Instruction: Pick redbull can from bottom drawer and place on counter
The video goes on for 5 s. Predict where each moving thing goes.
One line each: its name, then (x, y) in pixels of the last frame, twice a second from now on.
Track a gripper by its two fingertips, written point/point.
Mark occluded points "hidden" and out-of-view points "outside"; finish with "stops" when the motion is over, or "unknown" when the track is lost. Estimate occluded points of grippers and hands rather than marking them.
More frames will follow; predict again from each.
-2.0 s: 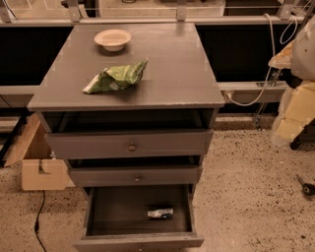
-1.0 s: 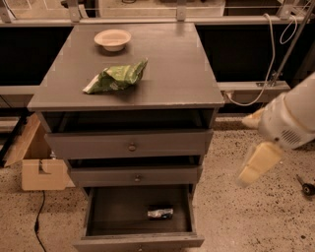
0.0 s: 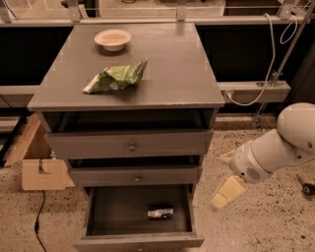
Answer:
robot gripper: (219, 158)/(213, 208) (211, 181)/(203, 227) (198, 191)/(190, 234) (187, 194)/(180, 234) (181, 195)/(176, 234) (176, 195)/(172, 234) (169, 195)/(167, 233) (166, 193)/(163, 229) (164, 195)/(161, 226) (161, 201)/(158, 222) (161, 206)/(159, 221)

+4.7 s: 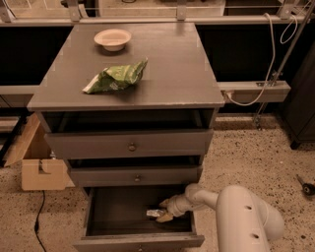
blue and silver Red Bull can: (159, 213) (162, 214) (171, 212) (182, 208) (189, 204) (196, 200) (197, 186) (196, 173) (195, 171) (202, 141) (209, 110)
robot gripper: (160, 205)/(157, 220) (161, 207)/(160, 221) (170, 205)/(170, 219) (181, 201)/(182, 216) (188, 195)/(189, 213) (194, 190)/(197, 210) (194, 175)/(197, 197) (191, 162)/(194, 184) (190, 160)/(194, 183) (197, 129)/(201, 153) (203, 98)/(208, 123)

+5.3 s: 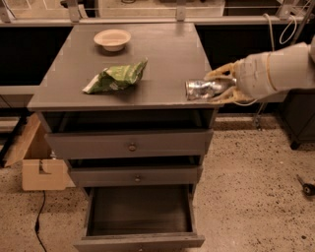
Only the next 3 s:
blue and silver Red Bull can: (211, 89) (201, 72) (177, 60) (157, 53) (149, 54) (145, 55) (148, 58)
robot gripper: (205, 77)/(209, 101) (196, 61)/(200, 83) (174, 49)/(177, 70) (156, 42)/(158, 63) (149, 43)/(150, 64) (143, 42)/(146, 68) (141, 33)/(149, 77)

